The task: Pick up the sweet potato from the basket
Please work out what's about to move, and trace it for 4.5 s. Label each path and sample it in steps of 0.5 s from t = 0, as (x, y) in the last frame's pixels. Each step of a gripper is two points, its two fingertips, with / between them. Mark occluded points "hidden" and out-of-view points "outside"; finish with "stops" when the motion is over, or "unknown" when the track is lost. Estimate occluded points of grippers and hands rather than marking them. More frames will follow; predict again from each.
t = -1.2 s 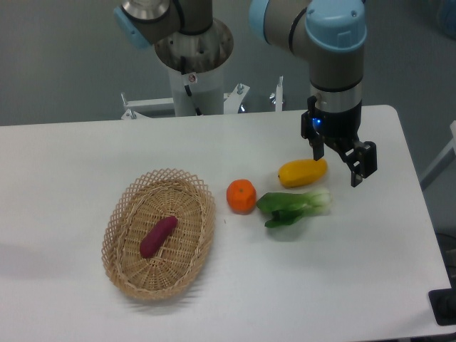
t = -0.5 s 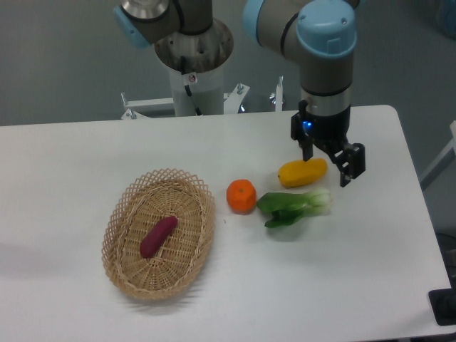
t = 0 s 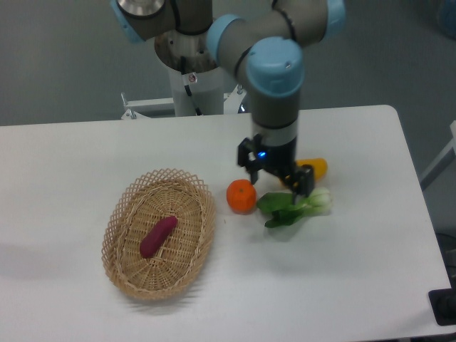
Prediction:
purple sweet potato: (158, 237) (158, 237) (158, 237) (158, 237) (158, 237) (160, 237) (172, 242) (220, 250) (293, 238) (332, 224)
gripper: (294, 200)/(256, 183) (231, 221)/(193, 207) (177, 246)/(142, 230) (170, 248)/(137, 232) (169, 246)/(139, 228) (162, 243)/(155, 239) (166, 246)/(160, 242) (220, 259)/(213, 256) (301, 240)/(293, 237) (338, 227)/(330, 223)

